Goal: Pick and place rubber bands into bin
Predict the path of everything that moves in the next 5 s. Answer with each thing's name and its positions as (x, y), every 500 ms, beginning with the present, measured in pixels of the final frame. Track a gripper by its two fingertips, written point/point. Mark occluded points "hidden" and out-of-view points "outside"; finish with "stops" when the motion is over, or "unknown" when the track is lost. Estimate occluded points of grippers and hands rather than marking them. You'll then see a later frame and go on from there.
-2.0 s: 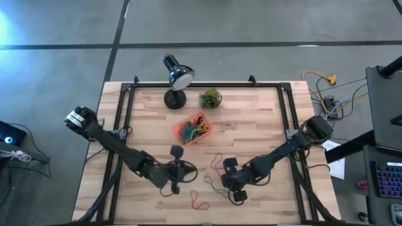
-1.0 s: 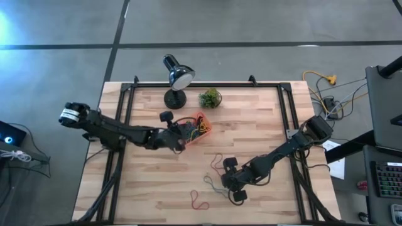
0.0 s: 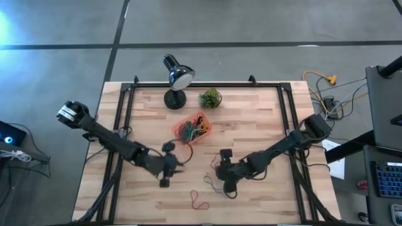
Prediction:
red rubber band: (218, 166) (218, 166) (218, 166) (218, 166) (217, 165) (216, 165) (215, 164) (214, 164) hidden (200, 123) (199, 124)
robot's left gripper: (184, 165)/(184, 169) (187, 178)/(187, 182) stops
robot's right gripper: (217, 172)/(217, 170) (216, 170)/(216, 167) (217, 172)/(218, 166) (219, 174)/(219, 168) (221, 172)/(221, 168) (223, 171)/(223, 171) (219, 165)/(219, 165) (209, 149)/(209, 149) (199, 122)/(199, 122) (200, 115)/(200, 115) (202, 120)/(202, 120)

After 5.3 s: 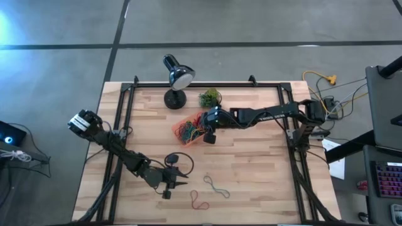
robot's left gripper: (188, 178)/(188, 183) (188, 178)/(187, 182) (190, 187)/(189, 191) (191, 193)/(189, 197) (193, 196)/(191, 200) (192, 194)/(190, 198) (187, 184)/(186, 188) (189, 186)/(189, 186) (192, 178)/(192, 178) (192, 166)/(192, 166) (188, 143)/(188, 143)
robot's right gripper: (200, 125)/(201, 123) (204, 152)/(204, 146) (214, 183)/(212, 178) (217, 189)/(216, 184) (219, 189)/(218, 184) stops

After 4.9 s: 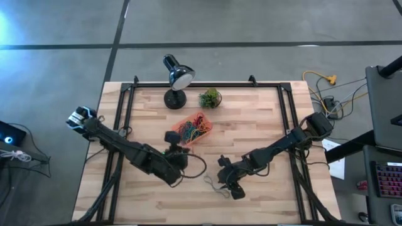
robot's left gripper: (190, 149)/(190, 149) (183, 125)/(183, 125) (178, 125)/(178, 125) (179, 129)/(179, 131) (184, 141)/(184, 146) (185, 194)/(183, 199) (182, 203)/(179, 208) (182, 206)/(179, 211) (181, 206)/(179, 211) (180, 203)/(178, 208) (182, 194)/(180, 199)
robot's right gripper: (221, 188)/(219, 183) (220, 188)/(219, 183) (220, 188)/(219, 183) (220, 187)/(218, 183) (217, 183)/(216, 178) (214, 180)/(213, 175) (214, 182)/(213, 177) (214, 182)/(213, 177) (214, 182)/(213, 177) (214, 182)/(213, 177) (211, 183)/(210, 178)

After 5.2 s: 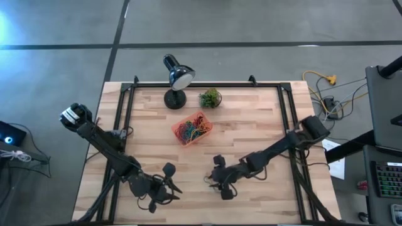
gray-blue rubber band: (217, 188) (217, 188) (217, 188) (217, 187) (217, 187) hidden hidden hidden (192, 130) stops
robot's right gripper: (210, 185)/(208, 179) (209, 187)/(207, 178) (208, 186)/(207, 177) (210, 180)/(210, 177) (210, 177)/(210, 177) (210, 162)/(210, 162) (206, 138)/(206, 138) (198, 115)/(198, 115) (192, 117)/(192, 117) (200, 123)/(200, 123) (206, 131)/(206, 131)

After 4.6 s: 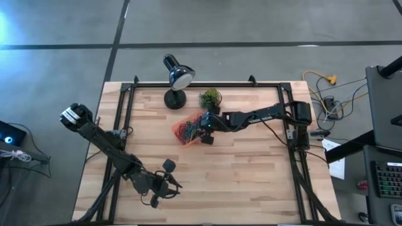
orange plastic bin: (192, 129) (195, 130) (207, 136) (211, 138) stops
green rubber band: (186, 132) (190, 132) (201, 137) (204, 139) stops
red rubber band: (198, 124) (202, 127) hidden hidden hidden hidden hidden (218, 136) stops
red rubber band: (182, 131) (185, 132) (197, 136) (200, 137) stops
gray-blue rubber band: (192, 131) (195, 132) hidden hidden hidden (210, 139) stops
robot's left gripper: (182, 187)/(180, 192) (182, 187)/(180, 192) (182, 187)/(180, 192) (183, 188)/(181, 192) (183, 188)/(181, 192) (186, 175)/(186, 180) (197, 138)/(196, 143) (181, 125)/(181, 130) (161, 127)/(161, 132) (156, 128)/(156, 133) (157, 127)/(157, 132)
robot's right gripper: (201, 124)/(201, 124) (208, 132)/(208, 132) (223, 141)/(223, 141) (220, 145)/(220, 144) (218, 147)/(219, 141) (214, 149)/(213, 141) (235, 136)/(235, 128) (248, 131)/(249, 123) (253, 131)/(254, 124) (255, 132)/(255, 125) (255, 134)/(255, 128)

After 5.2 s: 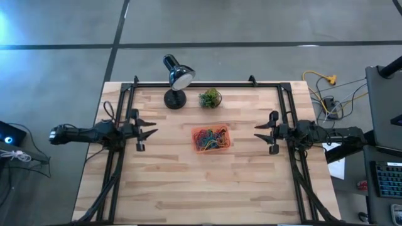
robot's right gripper: (254, 134)/(254, 129) (251, 135)/(251, 130) (251, 135)/(251, 129) (254, 129)/(255, 124) (254, 130)/(254, 125) (253, 131)/(254, 125) (250, 134)/(250, 129) (255, 133)/(255, 128) (256, 126)/(257, 121) stops

